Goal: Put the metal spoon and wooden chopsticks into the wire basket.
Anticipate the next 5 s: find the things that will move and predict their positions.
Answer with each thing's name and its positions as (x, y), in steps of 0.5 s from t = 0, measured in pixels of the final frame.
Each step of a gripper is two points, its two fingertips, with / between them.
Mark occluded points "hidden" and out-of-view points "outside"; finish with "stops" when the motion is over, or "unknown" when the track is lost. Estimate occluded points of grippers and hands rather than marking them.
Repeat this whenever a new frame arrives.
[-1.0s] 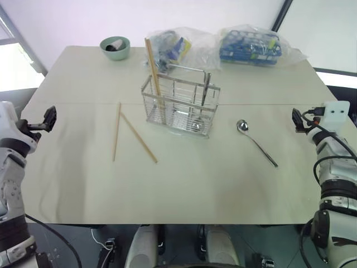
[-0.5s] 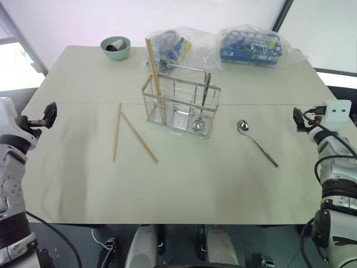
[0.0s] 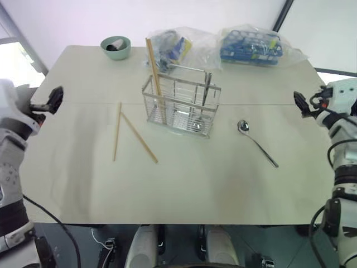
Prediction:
metal spoon: (256, 142) (256, 142) (256, 142) (258, 106) (262, 47) (217, 42) (206, 93) (207, 99) (207, 99) (211, 99) (212, 100)
left gripper: (61, 86)/(27, 85) (121, 94)/(94, 79) (175, 107)/(156, 81) (186, 105)/(167, 77) (185, 97)/(165, 71) (183, 92)/(163, 66) (176, 84)/(155, 59) (142, 46)/(113, 35) (115, 96)/(93, 92) (120, 120)/(103, 118) (118, 127)/(113, 126)
right gripper: (294, 91)/(321, 87) (271, 111)/(291, 103) (247, 138)/(260, 128) (249, 104)/(255, 99) (259, 39)/(263, 37) (213, 33)/(217, 33) (194, 60)/(214, 61) (237, 12)/(247, 14) (219, 94)/(220, 75) (218, 96)/(224, 80) (217, 93)/(225, 79)

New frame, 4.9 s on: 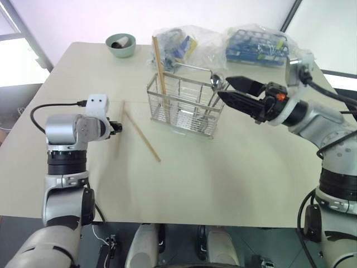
wooden chopstick: (120, 130) (108, 123) (105, 22) (144, 25) (168, 54) (175, 65) (176, 67) (176, 67) (179, 68) stops
wooden chopstick: (143, 136) (143, 136) (143, 136) (143, 136) (143, 136) (143, 136) (143, 136) (143, 136) (134, 142) (92, 44) (145, 21)
left gripper: (120, 128)/(115, 127) (109, 121)/(105, 121) outside (166, 23)/(162, 23) (164, 32)/(153, 32) (155, 26)/(127, 26) (130, 81)/(103, 81) (136, 113)/(116, 117) (128, 126)/(124, 127) (73, 15)/(68, 16) outside
right gripper: (217, 93)/(225, 79) (219, 96)/(226, 82) (222, 96)/(231, 82) (227, 93)/(236, 81) (230, 89)/(240, 80) (229, 89)/(239, 80) (228, 91)/(238, 81) (226, 95)/(235, 85) stops

